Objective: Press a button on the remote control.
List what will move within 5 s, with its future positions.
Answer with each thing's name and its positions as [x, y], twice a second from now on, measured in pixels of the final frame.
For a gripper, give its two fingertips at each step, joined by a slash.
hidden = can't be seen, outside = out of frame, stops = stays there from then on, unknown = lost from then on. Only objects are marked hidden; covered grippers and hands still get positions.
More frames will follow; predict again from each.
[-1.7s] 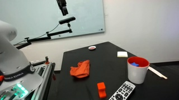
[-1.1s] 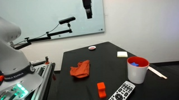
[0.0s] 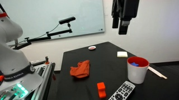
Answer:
gripper: [123, 34]/[115, 29] [123, 43]/[113, 38] [128, 53]/[114, 50] [133, 54]/[116, 49] [133, 57]/[116, 51] [132, 62]/[115, 55] [131, 78]/[114, 67] [135, 85]/[117, 73] [142, 87]/[121, 76] [143, 86]/[120, 78] [140, 89]/[118, 80]

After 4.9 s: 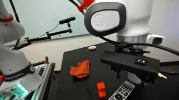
gripper: [142, 87]/[120, 79] [139, 93]/[118, 81] [132, 90]/[119, 83] [124, 86]/[123, 86] [124, 88]/[124, 88] [123, 87]/[123, 87] [122, 87]/[122, 87] [124, 89]/[124, 89] [126, 92]/[126, 92] [127, 91]/[127, 91] [127, 90]/[127, 90]

